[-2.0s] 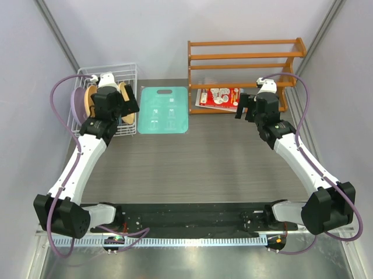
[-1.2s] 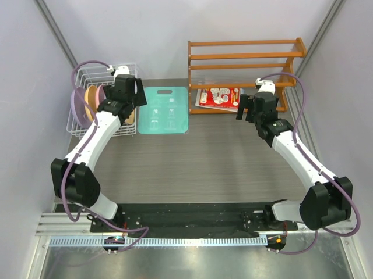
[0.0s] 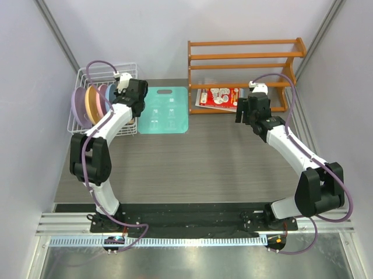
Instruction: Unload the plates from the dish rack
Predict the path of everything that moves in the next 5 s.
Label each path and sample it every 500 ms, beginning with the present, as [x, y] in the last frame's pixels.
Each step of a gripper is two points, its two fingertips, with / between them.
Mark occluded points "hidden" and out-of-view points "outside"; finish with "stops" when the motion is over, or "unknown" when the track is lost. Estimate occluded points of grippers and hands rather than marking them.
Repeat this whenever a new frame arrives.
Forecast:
yellow plate: [126, 103] [125, 103] [121, 90] [163, 103] [190, 124] [201, 126] [213, 135] [212, 147] [215, 151] stops
robot's left gripper: [119, 107]/[120, 107] [116, 105]/[116, 105] [115, 96]/[116, 96] [142, 104]/[143, 104] [173, 128]/[174, 128] [178, 130]/[179, 130] [146, 123]/[167, 119] [115, 115]/[137, 109] [111, 116]/[131, 110] [103, 110]/[122, 105] [104, 106]/[117, 102]
robot's right gripper: [240, 115]/[256, 116] [239, 116]/[255, 116] [239, 115]/[256, 116] [223, 116]/[237, 117] [213, 123]/[224, 125] [215, 129]/[215, 129] [235, 141]/[235, 141] [231, 153]/[231, 153] [238, 152]/[249, 154] [243, 145]/[254, 147] [242, 147]/[252, 149]

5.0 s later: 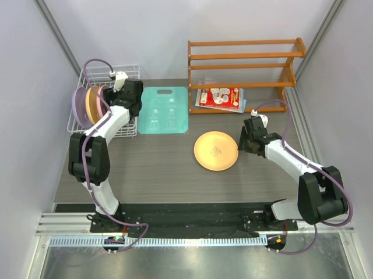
blue plate: [115, 106] [115, 106] [113, 104] [107, 96] [113, 88] [166, 109] [188, 124] [196, 129] [208, 134] [216, 145] [216, 150]
robot's left gripper: [104, 106]/[116, 102] [104, 106]/[106, 106] [105, 107]/[105, 106] [101, 100]/[101, 100] [107, 95]/[107, 95] [149, 109]/[149, 109] [173, 132]/[173, 132] [177, 132]/[177, 132] [157, 131]/[176, 127] [120, 119]/[142, 114] [117, 119]/[139, 114]
robot's right gripper: [242, 147]/[252, 149] [241, 147]/[252, 149] [241, 147]/[251, 149] [240, 147]/[251, 149] [242, 139]/[257, 143] [221, 128]/[233, 131] [212, 127]/[221, 130] [214, 131]/[214, 131] [231, 137]/[231, 137] [237, 149]/[237, 149] [230, 149]/[240, 152]

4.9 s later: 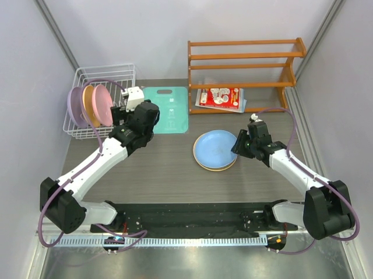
pink plate: [103, 105] [103, 105] [103, 105] [103, 105] [98, 102] [90, 95] [111, 88] [172, 118] [192, 132] [196, 133] [204, 134]
robot's left gripper: [117, 119]/[140, 114] [105, 112]/[126, 106] [91, 108]/[109, 103] [91, 108]/[101, 105] [93, 107]/[93, 107] [84, 102]/[84, 102] [92, 98]/[93, 98] [157, 125]/[157, 125] [172, 136]/[172, 136] [177, 136]/[177, 136] [169, 136]/[186, 134]
robot's right gripper: [232, 150]/[239, 152] [237, 142]/[250, 146] [237, 144]/[251, 148] [234, 142]/[248, 145] [234, 142]/[247, 145] [234, 140]/[248, 143] [238, 135]/[252, 138] [223, 129]/[235, 132] [215, 133]/[227, 134] [216, 138]/[222, 138] [222, 135]/[222, 135]

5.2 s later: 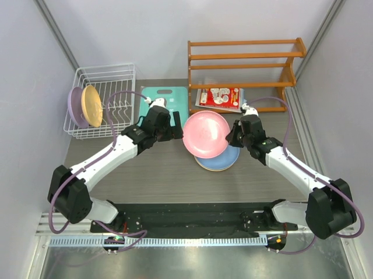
pink plate: [206, 134] [217, 142] [216, 147] stops
yellow plate: [92, 106] [92, 106] [92, 106] [92, 106] hidden [92, 106] [92, 105] [90, 104] hidden [166, 110] [199, 130]
robot's left gripper: [162, 134]/[182, 131] [124, 117]/[147, 113] [103, 112]/[125, 105] [83, 112]/[103, 103] [81, 106]/[95, 100] [80, 106]/[91, 101] [83, 106]/[85, 105] [80, 103]/[82, 102] [91, 94]/[92, 93] [155, 122]/[156, 122] [183, 137]/[184, 136]
robot's right gripper: [228, 138]/[228, 138] [238, 145]/[238, 145] [231, 147]/[242, 149] [237, 137]/[252, 140] [234, 137]/[248, 139] [234, 138]/[248, 140] [235, 138]/[248, 141] [234, 139]/[247, 142] [236, 136]/[250, 139] [224, 131]/[235, 133] [213, 131]/[223, 132]

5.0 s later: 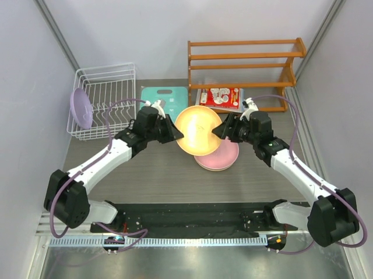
yellow plate: [199, 130] [203, 135] [211, 137] [217, 143] [216, 148] stops
robot's left gripper: [182, 136]/[183, 135] [184, 138]/[185, 138] [157, 135]/[176, 131] [106, 119]/[129, 112] [87, 115]/[108, 105] [69, 115]/[88, 104] [67, 107]/[83, 98] [70, 107]/[77, 103] [71, 108]/[74, 107] [68, 103]/[71, 102] [69, 92]/[71, 91]
robot's right gripper: [213, 131]/[224, 132] [222, 135]/[222, 135] [235, 139]/[235, 139] [238, 143]/[238, 143] [229, 142]/[243, 144] [236, 134]/[251, 136] [234, 134]/[249, 137] [232, 135]/[244, 138] [232, 136]/[244, 138] [231, 136]/[243, 138] [233, 133]/[246, 136]

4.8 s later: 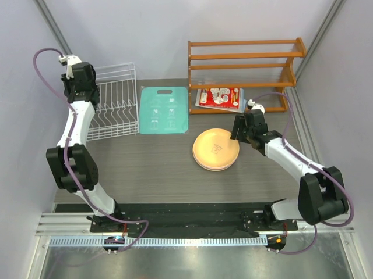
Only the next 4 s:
purple plate: hidden [147, 102] [181, 119] [192, 130] [200, 136] [215, 140] [218, 145] stops
robot's left gripper: [66, 93]/[68, 92] [118, 97]/[119, 96] [163, 122]/[165, 121] [176, 133]/[177, 132] [181, 137]/[184, 136] [148, 133]/[168, 129] [130, 138]/[151, 133] [130, 138]/[151, 134] [128, 133]/[149, 127]
robot's right gripper: [232, 134]/[245, 136] [228, 131]/[241, 133] [220, 132]/[231, 134] [213, 134]/[223, 136] [218, 136]/[218, 136] [237, 140]/[238, 140] [236, 143]/[239, 143] [236, 137]/[250, 140] [251, 146]/[271, 151]

